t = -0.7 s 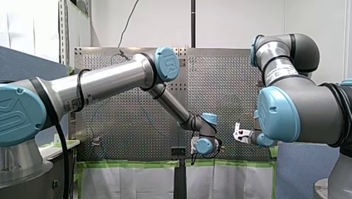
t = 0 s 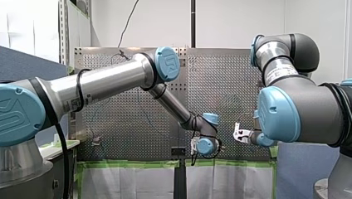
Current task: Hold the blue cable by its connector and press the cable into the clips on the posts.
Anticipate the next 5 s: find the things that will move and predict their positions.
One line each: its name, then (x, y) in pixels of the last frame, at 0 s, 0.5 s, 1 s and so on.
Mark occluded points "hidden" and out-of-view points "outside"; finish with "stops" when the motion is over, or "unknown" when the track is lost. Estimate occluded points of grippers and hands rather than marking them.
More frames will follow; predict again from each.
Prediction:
robot's left gripper: (219, 144) (219, 137) (209, 126) (203, 124) (197, 119) (193, 112) (188, 102) (182, 93) (174, 84) (166, 82) (161, 89)
robot's right gripper: (241, 135) (241, 136) (240, 136) (239, 136) (239, 136) (238, 136) (236, 135) (235, 135) (234, 135) (235, 136) (237, 136)

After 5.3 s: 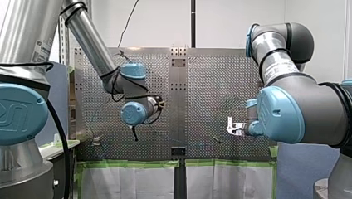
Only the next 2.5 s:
robot's left gripper: (159, 101) (153, 114) (149, 119) stops
robot's right gripper: (237, 131) (239, 122) (236, 118) stops

